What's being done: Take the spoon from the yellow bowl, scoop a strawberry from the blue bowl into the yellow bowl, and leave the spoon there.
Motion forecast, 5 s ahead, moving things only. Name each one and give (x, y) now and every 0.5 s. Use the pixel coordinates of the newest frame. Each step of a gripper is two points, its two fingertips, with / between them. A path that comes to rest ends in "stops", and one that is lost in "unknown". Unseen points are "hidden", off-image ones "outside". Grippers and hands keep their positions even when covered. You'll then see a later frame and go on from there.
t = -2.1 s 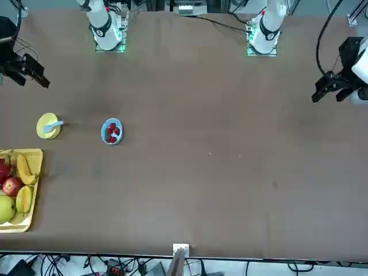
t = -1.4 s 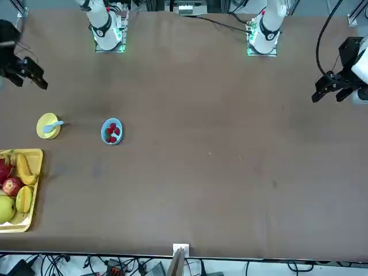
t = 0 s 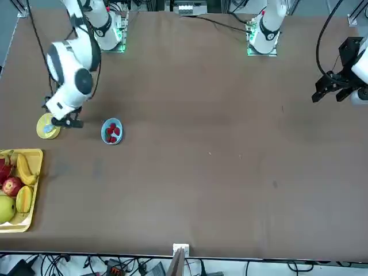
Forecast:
left gripper: (61, 110)/(45, 107) (66, 119)/(58, 117) (63, 123)/(58, 119) (61, 124)/(57, 120) (59, 125)/(55, 120) (57, 125)/(52, 119) (55, 125)/(50, 119) stops

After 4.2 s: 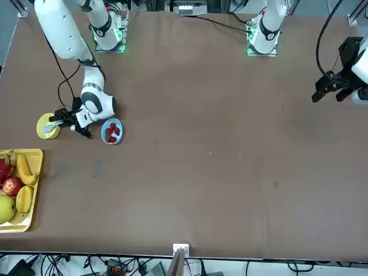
light blue spoon: (52, 126) (52, 126) (52, 126) (51, 126) (50, 126) (42, 128) hidden hidden hidden (112, 125) (113, 124)
left gripper: (53, 125)/(49, 119) (53, 125)/(49, 120) (53, 124)/(50, 120) (53, 124)/(50, 121) (52, 124)/(49, 121) (45, 126)/(43, 123) (56, 118)/(54, 115) (77, 114)/(75, 112) (100, 120)/(98, 117) (108, 122)/(109, 120) (110, 122)/(112, 120)

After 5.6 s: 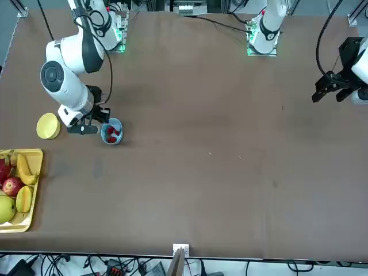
left gripper: (107, 121)/(109, 119) (107, 121)/(108, 119) (107, 123)/(109, 121) (107, 126)/(109, 123) (108, 127)/(110, 124) (109, 127)/(112, 125) (111, 126)/(113, 124) (113, 124)/(115, 122) (117, 124)/(118, 122) stops

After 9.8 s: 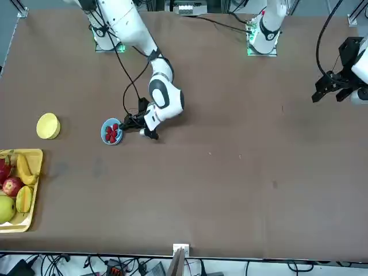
light blue spoon: (118, 131) (118, 131) (119, 131) (119, 131) (117, 130) (114, 128) (106, 127) (97, 125) (84, 123) (67, 122) (50, 120)
red strawberry: (113, 134) (113, 134) (114, 134) (114, 133) (112, 132) (110, 131) (101, 128) (92, 126) (79, 124) (62, 123) (44, 121)
left gripper: (121, 129)/(119, 126) (121, 129)/(120, 126) (122, 129)/(121, 126) (123, 128)/(121, 125) (122, 127)/(121, 124) (121, 125)/(119, 122) (112, 124)/(111, 121) (104, 124)/(102, 121) (90, 123)/(88, 120) (70, 122)/(69, 119) (51, 121)/(50, 118)

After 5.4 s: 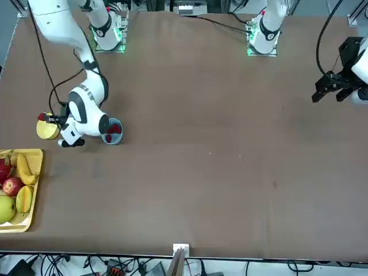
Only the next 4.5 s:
light blue spoon: (47, 117) (48, 117) (50, 120) (51, 121) (53, 122) (54, 124) (53, 125) (52, 126) hidden hidden
red strawberry: (41, 117) (41, 118) (45, 133) (46, 134) (46, 134) (47, 135) (47, 135) (47, 135) hidden hidden
left gripper: (47, 120)/(46, 117) (48, 121)/(47, 118) (48, 125)/(49, 122) (49, 126)/(50, 124) (50, 127)/(51, 125) (51, 128)/(52, 126) (50, 131)/(51, 128) (53, 133)/(51, 129) (59, 130)/(51, 127) (65, 128)/(51, 125)

